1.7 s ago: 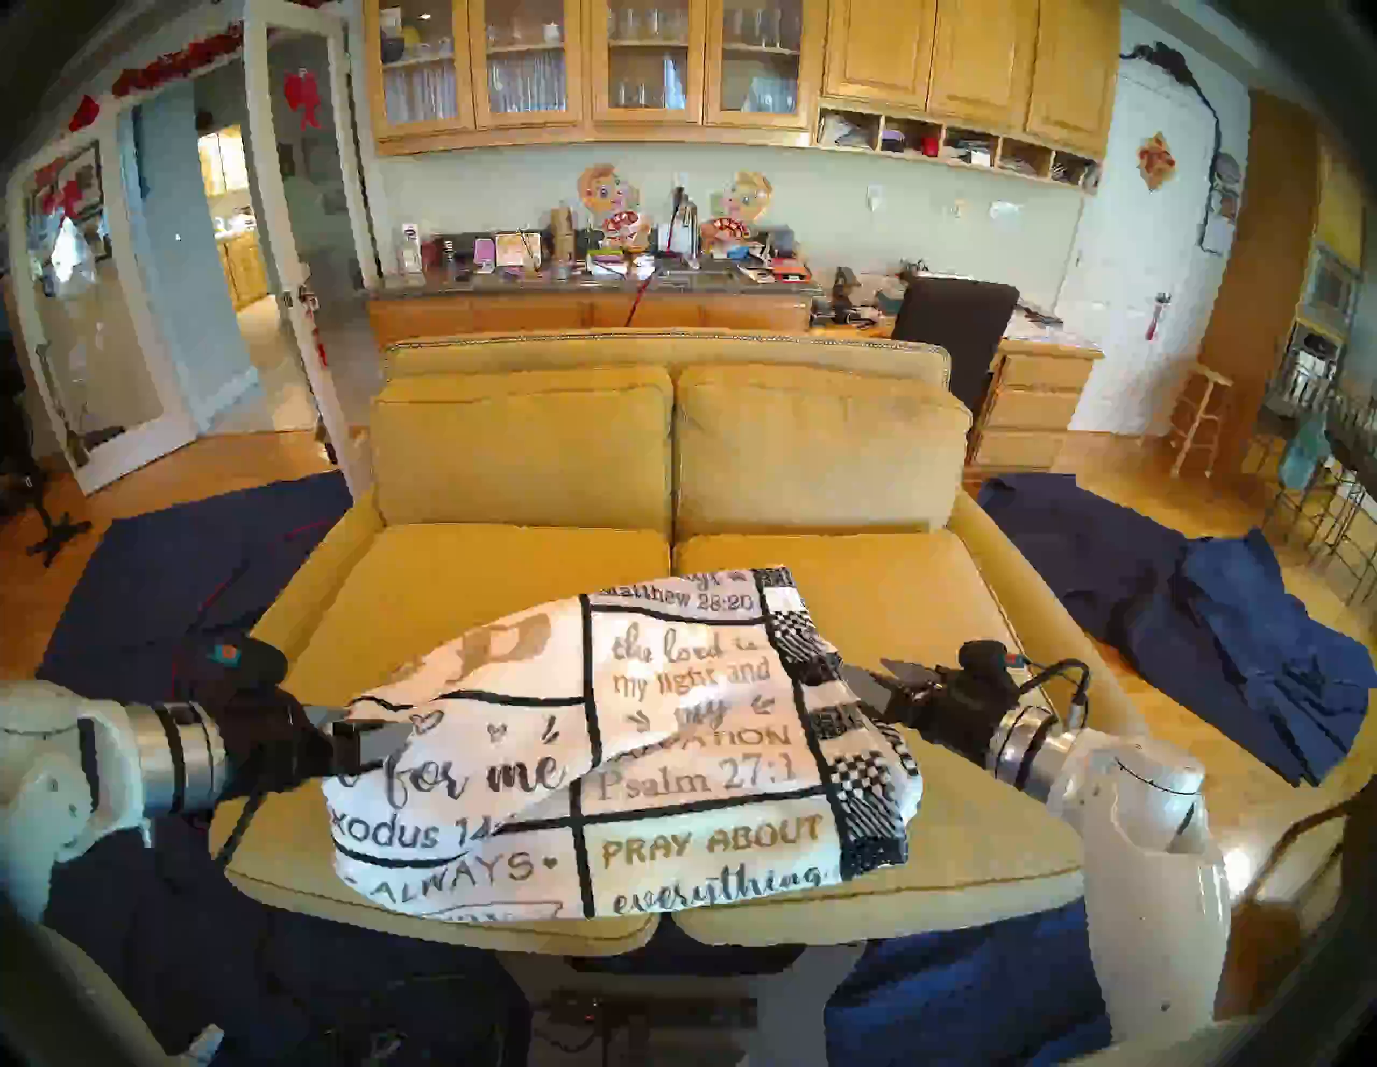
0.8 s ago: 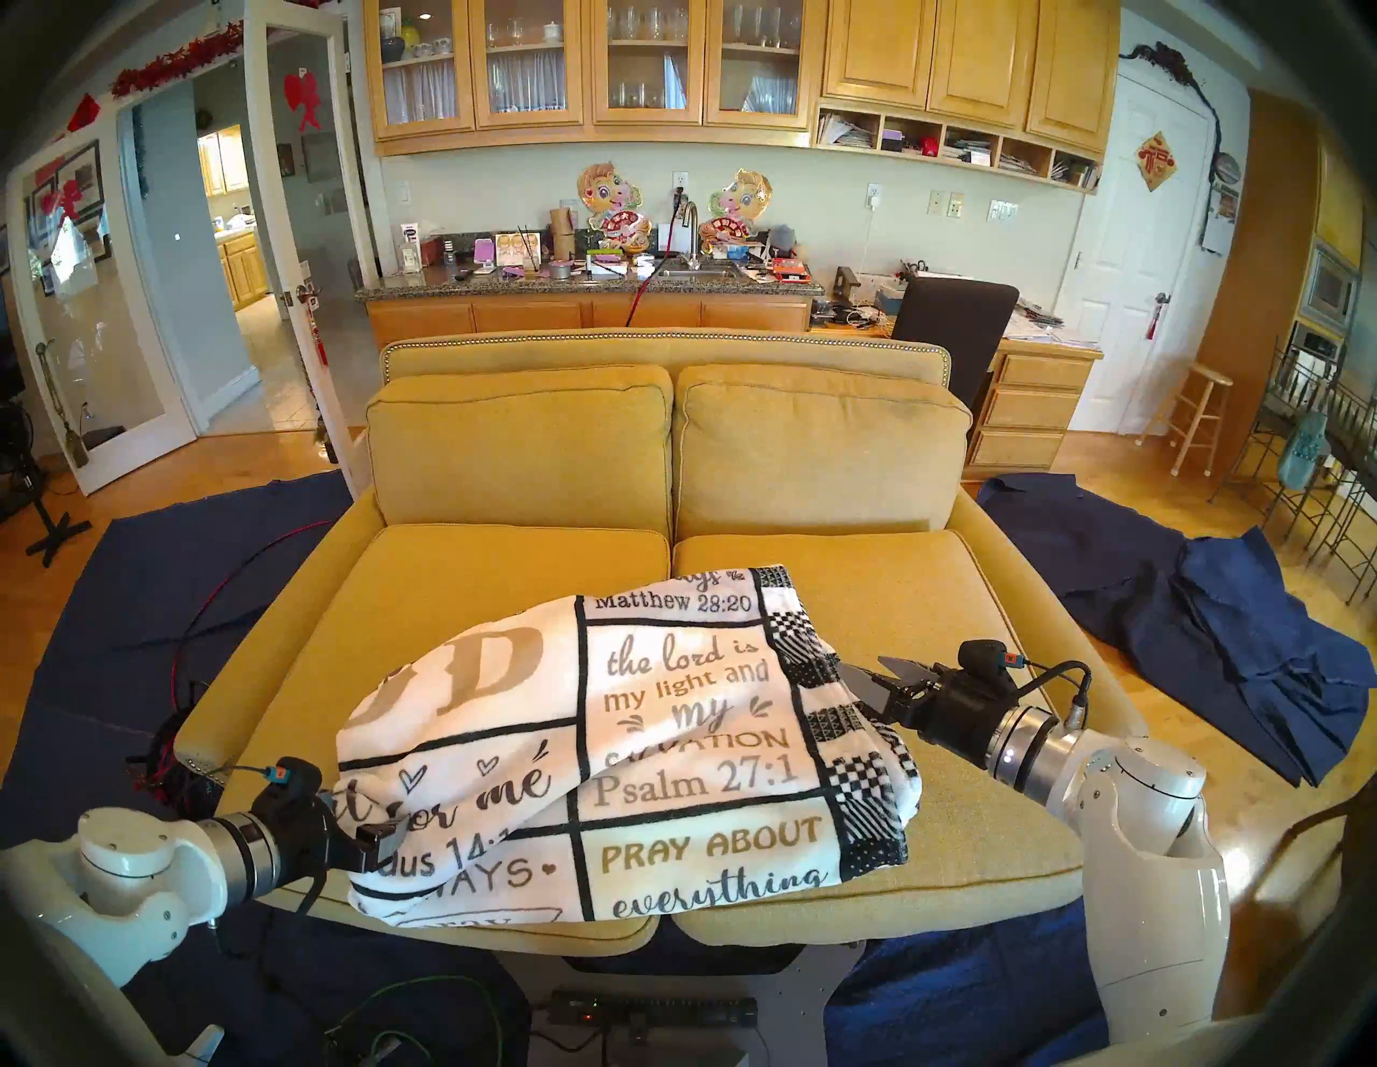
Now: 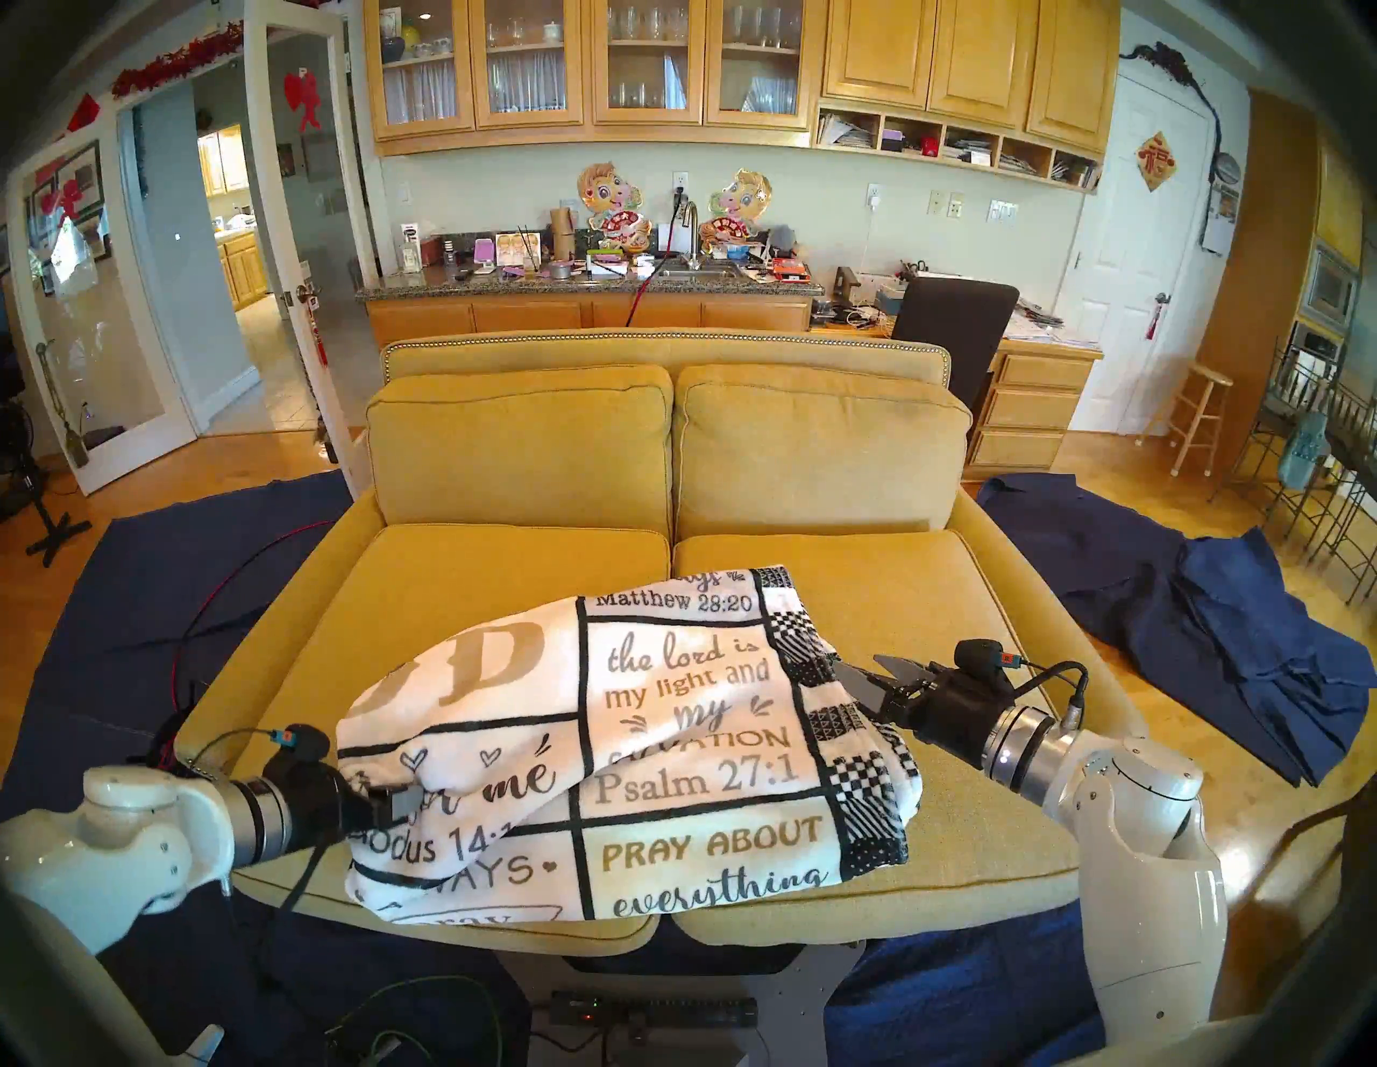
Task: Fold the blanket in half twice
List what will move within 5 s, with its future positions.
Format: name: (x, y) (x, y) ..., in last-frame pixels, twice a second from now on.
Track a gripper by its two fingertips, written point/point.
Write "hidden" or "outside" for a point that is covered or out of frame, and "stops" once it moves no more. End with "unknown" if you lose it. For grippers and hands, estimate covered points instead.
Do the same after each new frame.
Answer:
white printed blanket: (639, 759) (637, 759) (638, 759) (638, 759) (639, 759) (639, 759) (641, 759) (645, 759) (627, 749) (577, 723) (541, 709)
robot's left gripper: (342, 780)/(395, 784) (322, 800)/(373, 785) (333, 809)/(378, 784) (361, 794)/(403, 772) (373, 786)/(415, 770) (373, 779)/(414, 764) (385, 780)/(425, 766) (416, 772)/(439, 764) (398, 735)/(410, 729) (325, 637)/(334, 631) (274, 603)/(283, 596)
robot's right gripper: (902, 676)/(865, 683) (906, 676)/(869, 684) (903, 680)/(867, 687) (895, 686)/(858, 692) (904, 689)/(866, 697) (952, 674)/(914, 690) (964, 684)/(925, 703) stops

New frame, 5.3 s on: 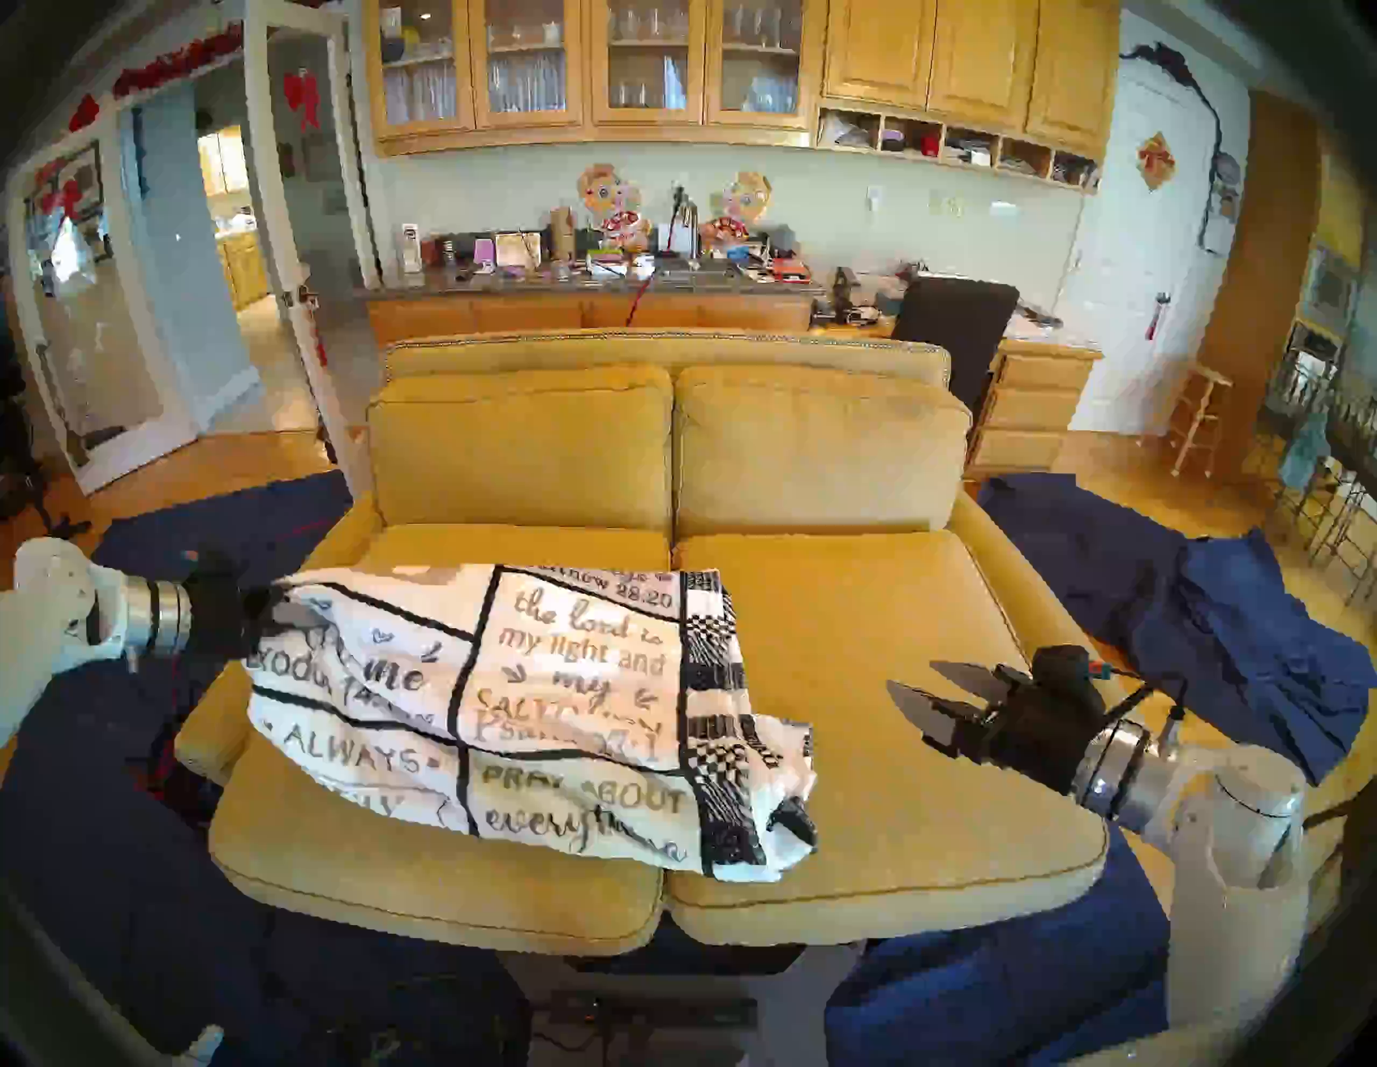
robot's left gripper: (294, 633)/(302, 627) (356, 716)/(367, 711) (323, 707)/(367, 689) (258, 651)/(306, 631) (245, 675)/(293, 654) (228, 676)/(268, 647) (227, 699)/(266, 669) (272, 735)/(310, 708) (299, 729)/(338, 708) (300, 712)/(348, 703) (311, 720)/(359, 710)

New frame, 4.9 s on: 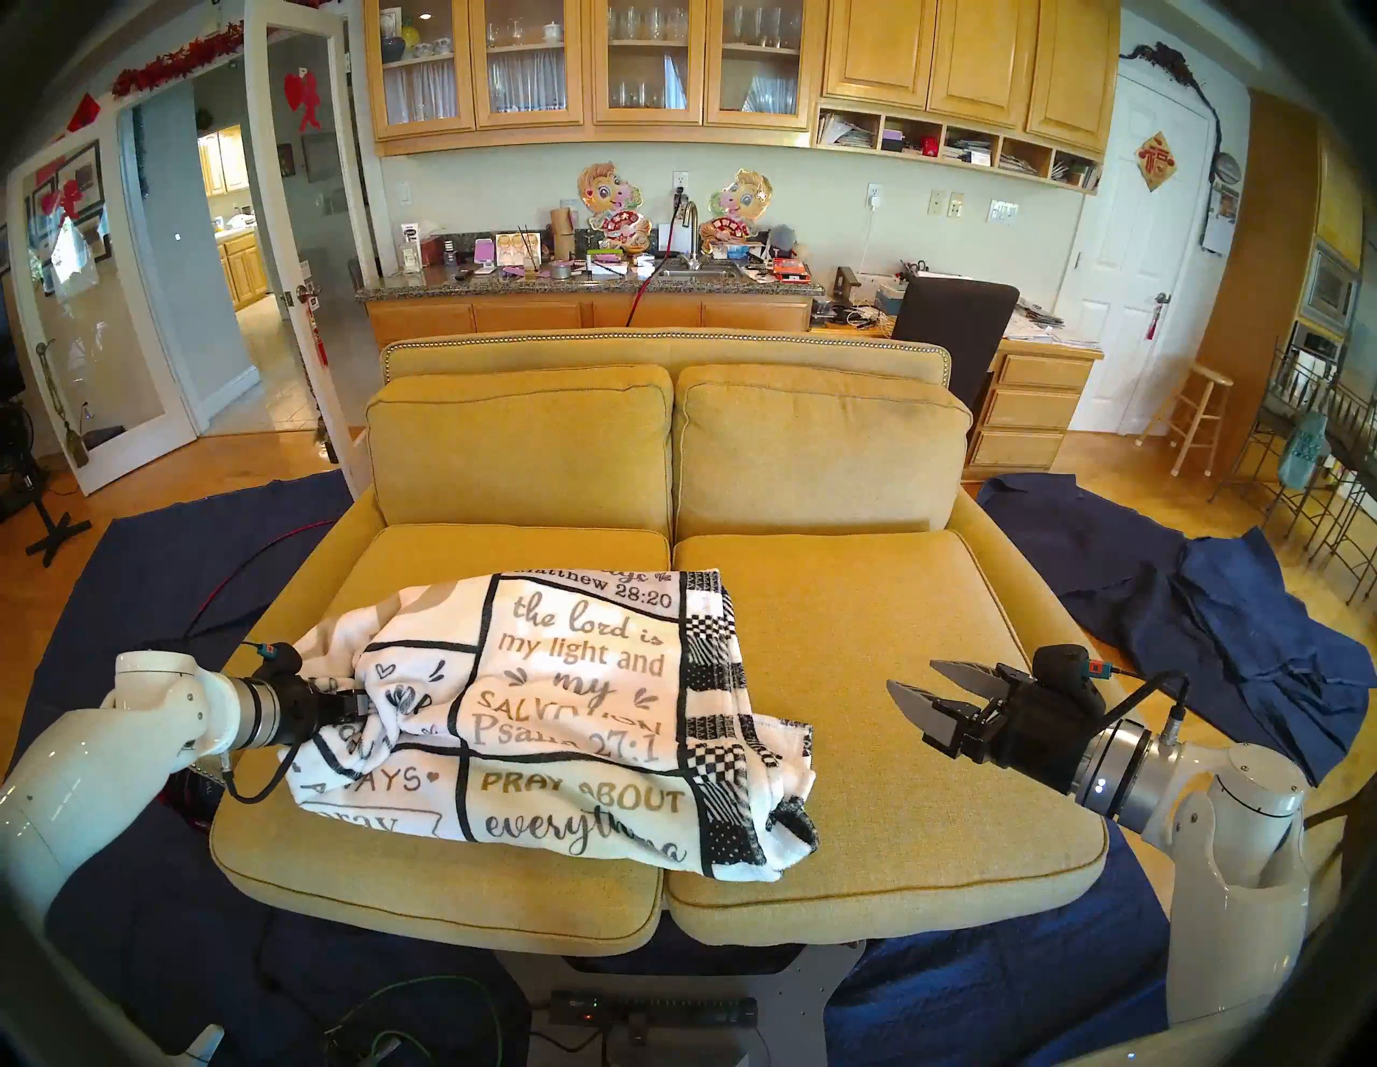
white printed blanket: (551, 723) (551, 723) (554, 723) (562, 723) (577, 723) (546, 709) (523, 695) (512, 679) (530, 687) (555, 701) (580, 716)
robot's left gripper: (309, 716)/(358, 708) (314, 731)/(357, 709) (327, 735)/(368, 710) (353, 731)/(392, 706) (402, 722)/(418, 711) (361, 665)/(375, 655) (291, 574)/(305, 564) (339, 550)/(354, 545) (446, 627)/(461, 627) (545, 698)/(560, 704) (636, 711)/(652, 724)

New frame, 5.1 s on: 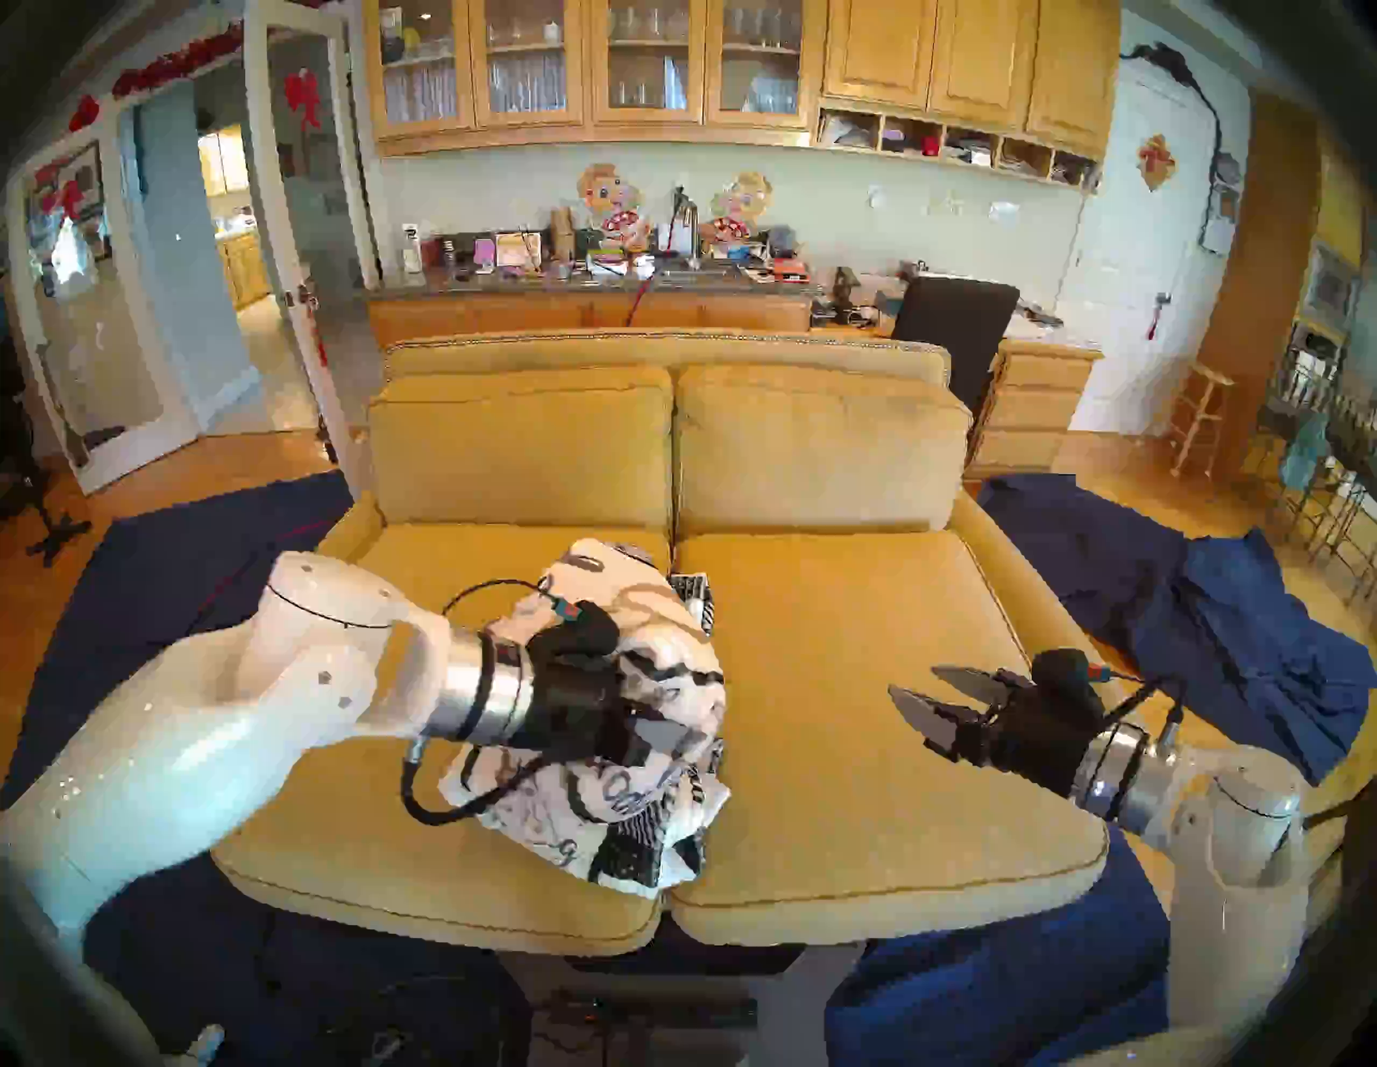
robot's left gripper: (645, 706)/(662, 721) (636, 646)/(656, 664) (601, 609)/(623, 625) (586, 649)/(609, 665) (600, 718)/(621, 734) (588, 716)/(643, 757) (594, 680)/(655, 719) (577, 685)/(642, 722) (594, 772)/(658, 814) (565, 701)/(633, 733) (523, 647)/(592, 670)

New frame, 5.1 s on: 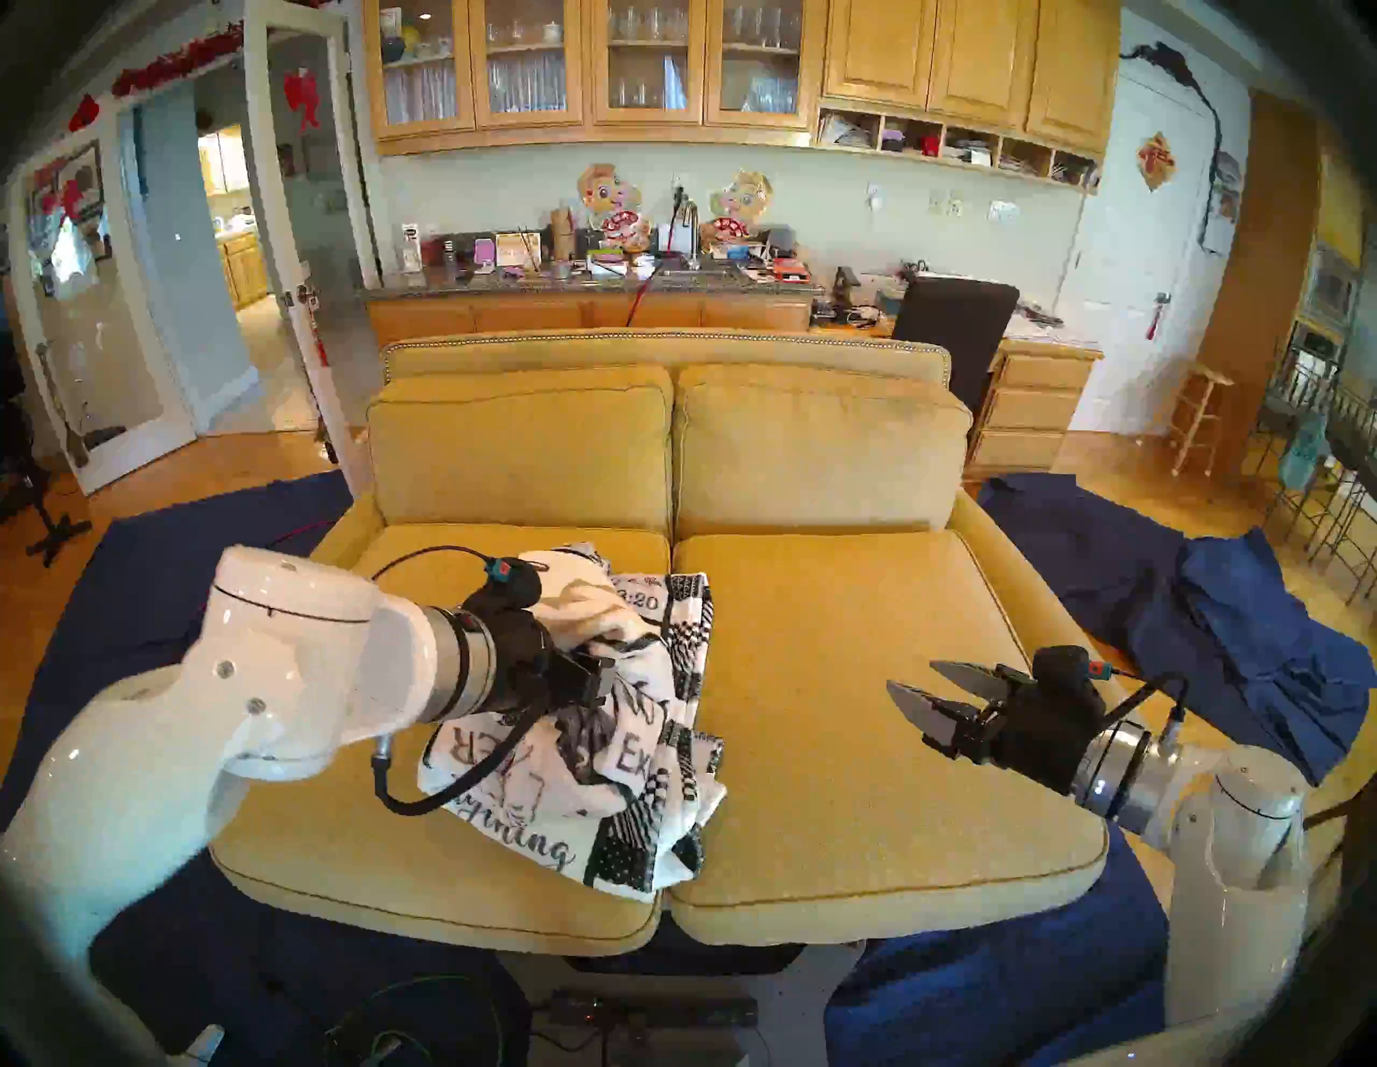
robot's left gripper: (521, 648)/(590, 670) (498, 661)/(566, 676) (424, 646)/(495, 659) (412, 723)/(482, 731) (395, 754)/(465, 770) (467, 728)/(532, 749) (482, 709)/(536, 725) (497, 669)/(557, 681) (553, 642)/(613, 651) (623, 645)/(684, 650) (652, 627)/(712, 624)

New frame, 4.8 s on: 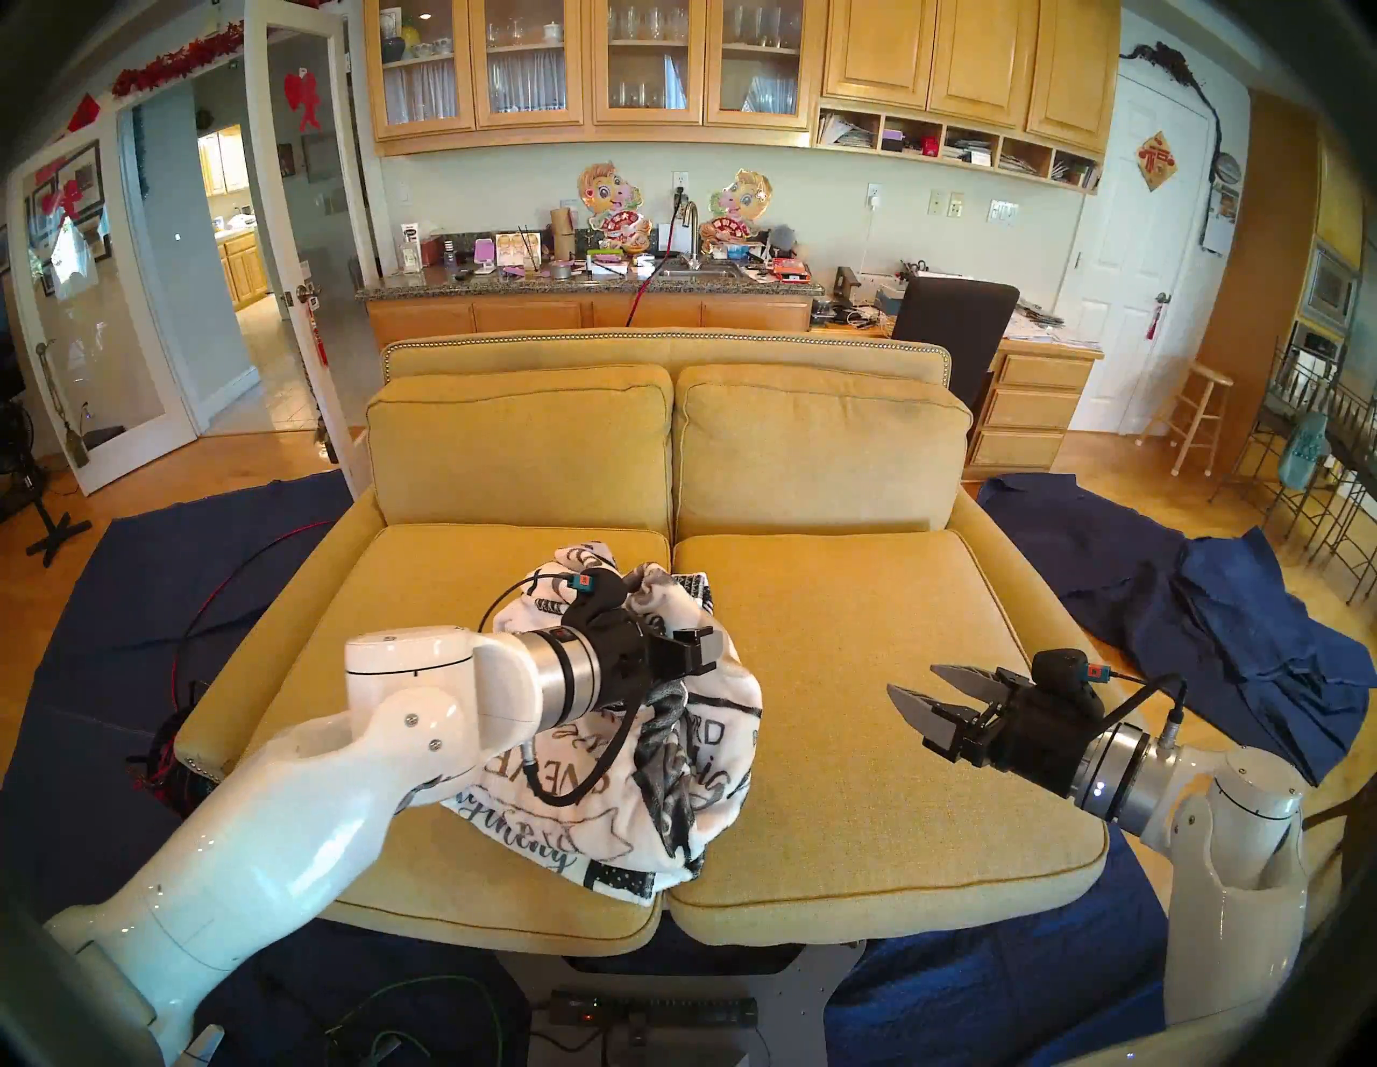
robot's left gripper: (641, 639)/(701, 639) (666, 611)/(724, 605) (660, 577)/(713, 563) (668, 604)/(720, 600) (609, 577)/(667, 578) (545, 591)/(612, 598) (494, 658)/(563, 668) (500, 708)/(568, 717) (534, 720)/(600, 725) (565, 678)/(628, 680) (591, 656)/(640, 660)

